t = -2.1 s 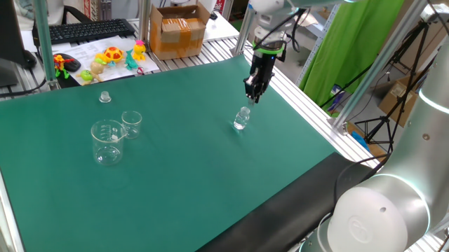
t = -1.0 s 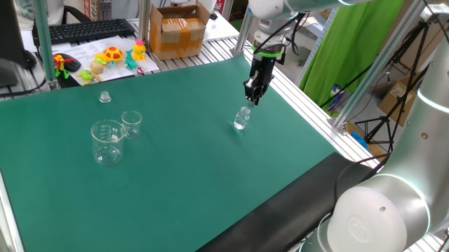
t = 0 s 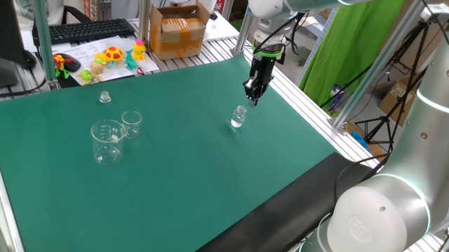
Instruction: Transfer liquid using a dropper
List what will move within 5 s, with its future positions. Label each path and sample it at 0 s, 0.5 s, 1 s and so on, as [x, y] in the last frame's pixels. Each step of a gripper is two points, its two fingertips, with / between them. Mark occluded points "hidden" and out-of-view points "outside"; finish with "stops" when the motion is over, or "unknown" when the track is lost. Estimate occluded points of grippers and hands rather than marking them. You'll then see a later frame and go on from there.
gripper: [252, 106]/[253, 105] [253, 105]/[254, 104] [254, 102]/[255, 102] [257, 99]/[258, 98] [257, 96]/[260, 94] [255, 98]/[258, 96] [259, 98]/[263, 96] [260, 98]/[263, 96] [259, 99]/[262, 97] [258, 99]/[261, 97] [257, 98]/[257, 98]

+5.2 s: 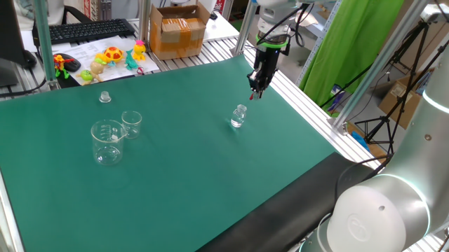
glass dropper with red bulb: [246, 105] [246, 106] [247, 104] [248, 102] [247, 99] [243, 98] [240, 99] [237, 102] [235, 101] [233, 100] [229, 99]
gripper: [257, 98]/[257, 98] [255, 99]/[258, 97] [257, 97]/[257, 97] [257, 93]/[257, 92] [254, 89]/[255, 89] [251, 88]/[251, 88] [246, 90]/[246, 89] [244, 92]/[244, 92] [244, 93]/[244, 92] [243, 92]/[243, 92] [238, 92]/[238, 92]

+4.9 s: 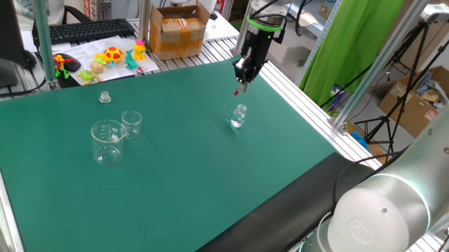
glass dropper with red bulb: [230, 99] [222, 99] [212, 101] [202, 103] [190, 103] [185, 105] [180, 107] [177, 108] [176, 107] [173, 107] [163, 105]
gripper: [240, 92]/[241, 92] [229, 89]/[230, 89] [219, 92]/[220, 92] [208, 94]/[209, 94] [195, 94]/[195, 94] [181, 98]/[182, 98] [181, 98]/[181, 98] [181, 98]/[181, 98] [181, 99]/[182, 99] [179, 99]/[179, 99] [164, 96]/[165, 96]

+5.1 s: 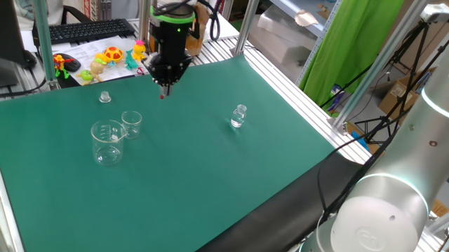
glass dropper with red bulb: [160, 105] [150, 101] [144, 104] [139, 107] [137, 109] [137, 109] [136, 109] [135, 109] [137, 109] [129, 101] [129, 98]
gripper: [163, 96]/[163, 96] [150, 91]/[151, 91] [146, 97]/[147, 97] [140, 100]/[141, 100] [140, 101]/[140, 101] [139, 101]/[140, 100] [139, 100]/[139, 100] [139, 100]/[140, 100] [141, 101]/[141, 101] [131, 91]/[131, 91] [132, 88]/[132, 88]

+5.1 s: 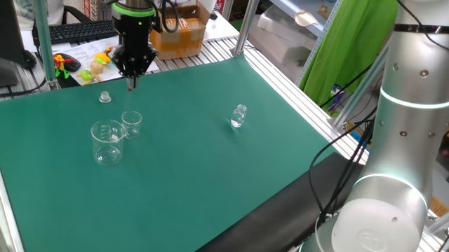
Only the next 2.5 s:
glass dropper with red bulb: [129, 98] [132, 102] [133, 110] [133, 116] [134, 121] [135, 125]
gripper: [131, 89]/[132, 88] [136, 93]/[136, 93] [137, 101]/[137, 101] [135, 101]/[138, 100] [139, 90]/[151, 88] [161, 89]/[162, 89]

